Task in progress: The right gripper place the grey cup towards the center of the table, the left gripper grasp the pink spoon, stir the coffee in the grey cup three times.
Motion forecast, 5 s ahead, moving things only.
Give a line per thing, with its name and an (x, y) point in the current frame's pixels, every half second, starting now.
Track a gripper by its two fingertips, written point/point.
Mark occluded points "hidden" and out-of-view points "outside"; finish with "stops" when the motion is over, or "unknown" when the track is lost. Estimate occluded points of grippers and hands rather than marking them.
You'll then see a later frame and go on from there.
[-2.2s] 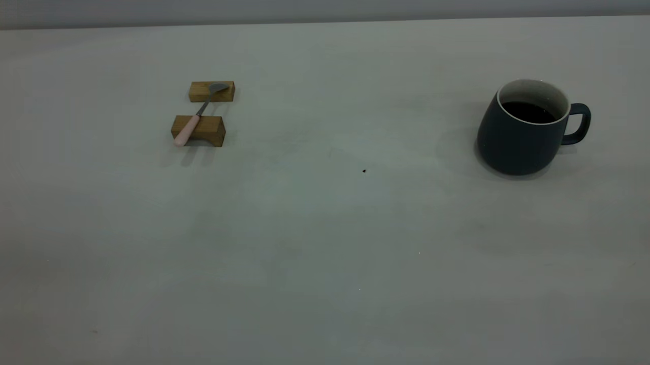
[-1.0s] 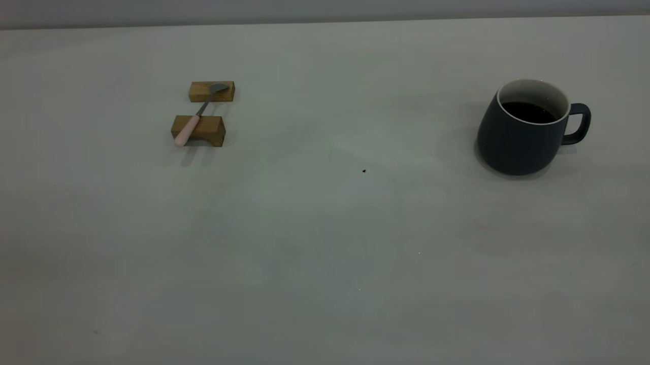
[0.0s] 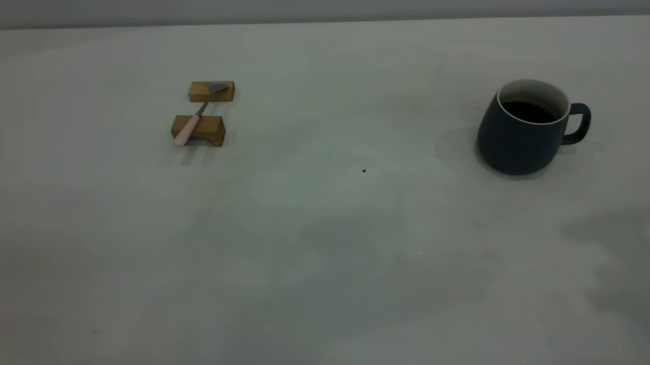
dark grey coffee cup: (528, 127) (528, 127) (528, 127) (513, 126) (494, 124) (475, 123) (447, 123) (417, 124) (387, 125) (377, 126) (377, 126)
robot's right gripper: outside outside (609, 125)/(618, 85) (595, 138)/(592, 99) (571, 130)/(570, 107) (532, 133)/(532, 119) (469, 146)/(470, 131) (419, 141)/(423, 127) (407, 146)/(422, 119) (439, 24)/outside outside

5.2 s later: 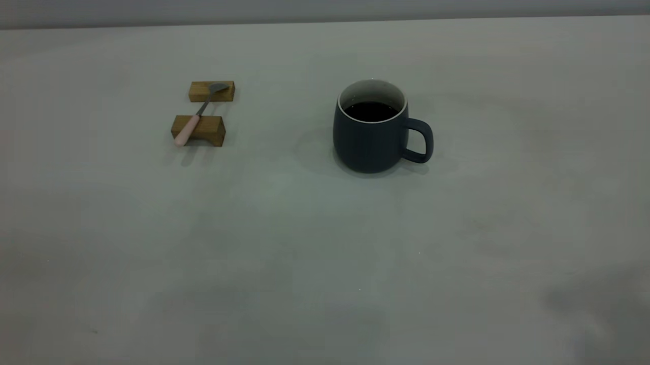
pink-handled spoon: (199, 115) (199, 115) (199, 115) (199, 115) (199, 115) (199, 115) (199, 115) (199, 114) (199, 114) (194, 94) (330, 4)
robot's left gripper: outside outside outside outside outside outside (115, 100)/(167, 96) (162, 134)/(208, 135) (171, 143)/(194, 145) (181, 111)/(194, 108) outside

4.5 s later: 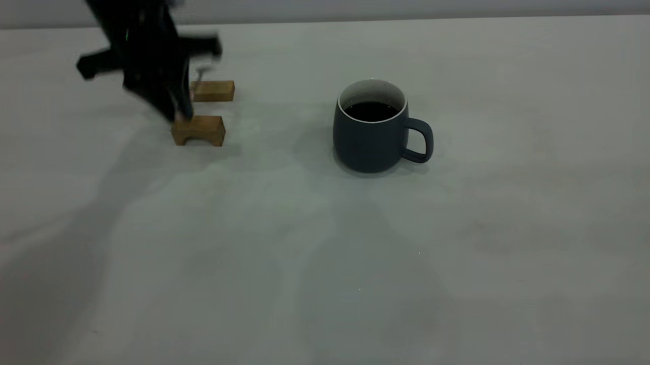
pink-handled spoon: (189, 97) (325, 8) (408, 23) (392, 74) (384, 102) (387, 103) (375, 97) (378, 97) (388, 105) stops
robot's left gripper: (178, 115)/(191, 113) outside outside (423, 28)/(423, 19) (421, 53)/(421, 43) (409, 62)/(409, 53) (401, 62)/(401, 53) (405, 63)/(405, 53) (385, 80)/(397, 54) outside outside

